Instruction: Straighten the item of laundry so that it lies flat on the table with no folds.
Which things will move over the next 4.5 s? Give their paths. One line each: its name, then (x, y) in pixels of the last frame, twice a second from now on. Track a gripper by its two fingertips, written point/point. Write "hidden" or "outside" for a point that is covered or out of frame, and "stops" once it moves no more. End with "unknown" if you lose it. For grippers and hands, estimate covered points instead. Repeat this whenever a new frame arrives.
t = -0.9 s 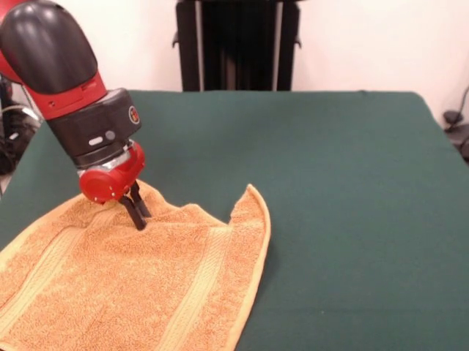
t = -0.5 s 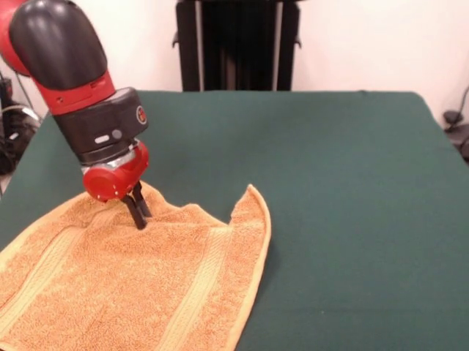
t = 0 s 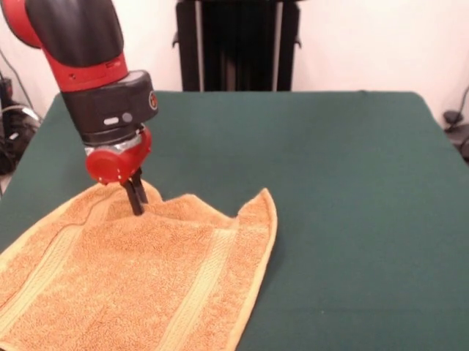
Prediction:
orange towel: (133, 273) (121, 255) (95, 220) (85, 206) stops
gripper: (139, 223)/(139, 223) (113, 199)/(113, 199) (60, 178)/(60, 178) (35, 170)/(35, 170) (22, 175)/(37, 161) (11, 179)/(26, 164) (27, 194)/(41, 179) (49, 217)/(64, 200) (75, 239)/(91, 221) (87, 263)/(105, 244)

